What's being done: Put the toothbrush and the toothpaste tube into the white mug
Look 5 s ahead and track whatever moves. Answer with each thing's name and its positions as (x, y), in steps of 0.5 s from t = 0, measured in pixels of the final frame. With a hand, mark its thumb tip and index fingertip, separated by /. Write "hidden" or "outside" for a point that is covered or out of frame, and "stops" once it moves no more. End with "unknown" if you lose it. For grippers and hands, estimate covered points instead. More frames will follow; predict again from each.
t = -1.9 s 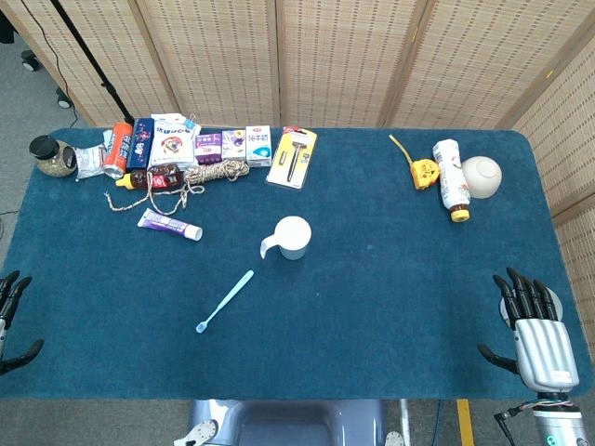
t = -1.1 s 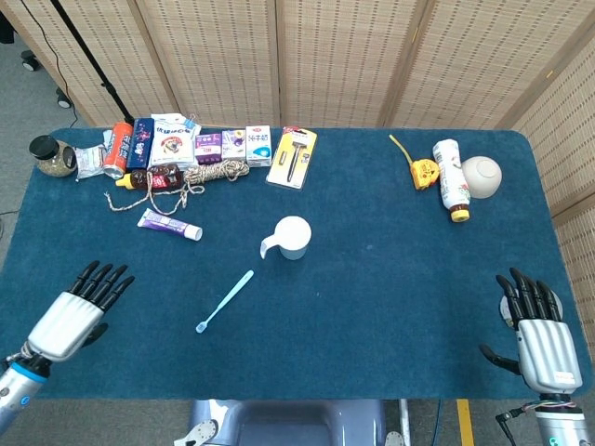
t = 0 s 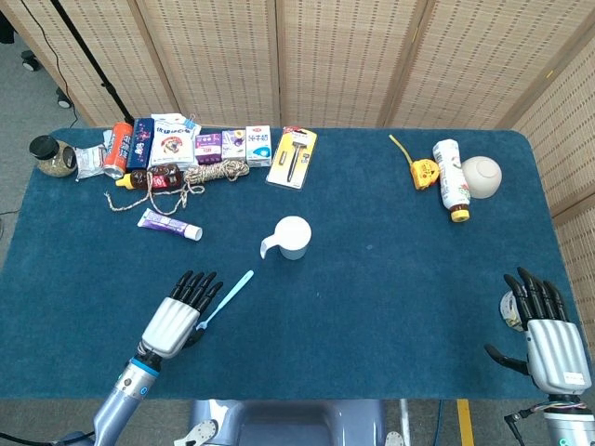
left robot hand: (203, 331)/(222, 282) (202, 326)/(219, 277) (194, 308)/(208, 260) (211, 314)/(225, 273) (231, 313)/(243, 282) (241, 308)/(249, 287) (242, 306)/(249, 288) (244, 306)/(250, 290) (244, 303)/(248, 294) (244, 301)/(247, 295) (239, 299)/(242, 292)

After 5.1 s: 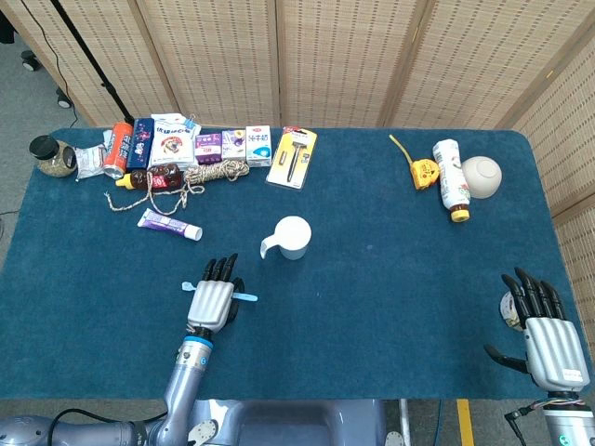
light blue toothbrush: (220, 293) (221, 291) (227, 288) (241, 272) (247, 249) (265, 230) (277, 226) (284, 228) (295, 226) stops
left robot hand: (238, 298)/(241, 292) (237, 295)/(241, 288) (239, 288)/(245, 282) (242, 277)/(249, 273) (247, 255)/(254, 250) (266, 234)/(272, 229) (281, 227)/(288, 217) (281, 228)/(288, 198) (243, 222)/(243, 159) (179, 236)/(186, 174) (154, 249)/(163, 193)
right robot hand: (484, 346)/(502, 274) (484, 346)/(501, 276) (483, 347)/(500, 276) (483, 347)/(500, 277) (483, 346)/(501, 275) (484, 342)/(501, 272) (486, 338)/(504, 269) (487, 336)/(506, 267) (484, 340)/(500, 270) (477, 344)/(491, 274) (473, 344)/(485, 275)

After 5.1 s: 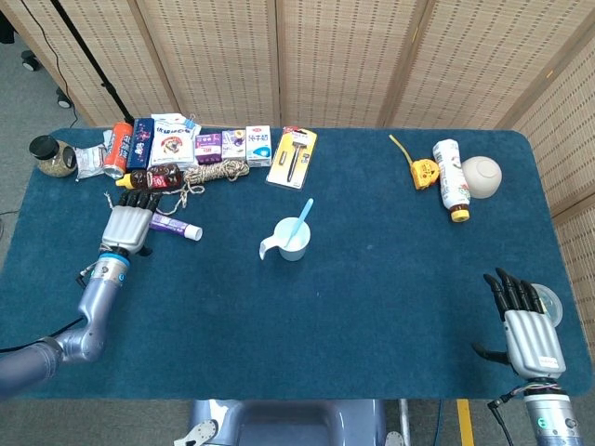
purple toothpaste tube: (170, 225) (170, 225) (170, 225) (168, 228) (165, 234) (168, 230) (166, 231) (173, 230) (181, 229) (202, 230) (241, 235)
left robot hand: (152, 251)/(160, 195) (182, 244)/(197, 198) (190, 242)/(200, 213) (190, 242)/(198, 221) (190, 243)/(196, 224) (190, 240)/(197, 221) (188, 240)/(195, 221) (193, 234)/(198, 217) (201, 227)/(201, 209) (225, 221)/(222, 202) (264, 229)/(263, 209)
right robot hand: (472, 344)/(484, 275) (473, 343)/(485, 273) (475, 343)/(487, 273) (475, 343)/(487, 273) (475, 343)/(487, 273) (475, 343)/(487, 274) (476, 343)/(489, 273) (476, 344)/(490, 274) (477, 344)/(491, 273) (478, 343)/(493, 273) (481, 342)/(497, 272)

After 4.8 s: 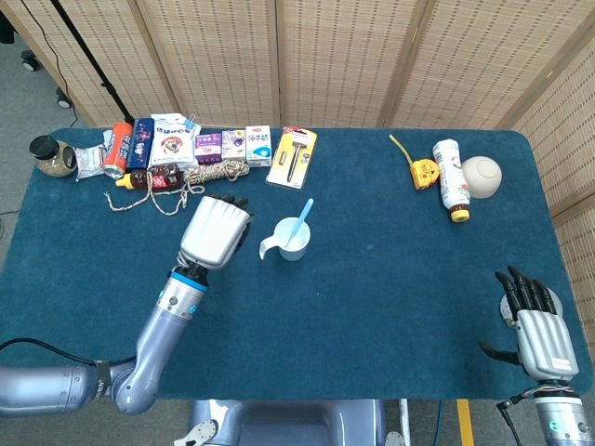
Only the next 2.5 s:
purple toothpaste tube: (226, 233) (267, 238) (289, 237) (293, 239) stops
left robot hand: (249, 225)/(247, 204) (288, 235)/(289, 216) (308, 238)/(311, 224) (307, 229)/(306, 213) (274, 217)/(274, 203) (226, 206)/(229, 198)

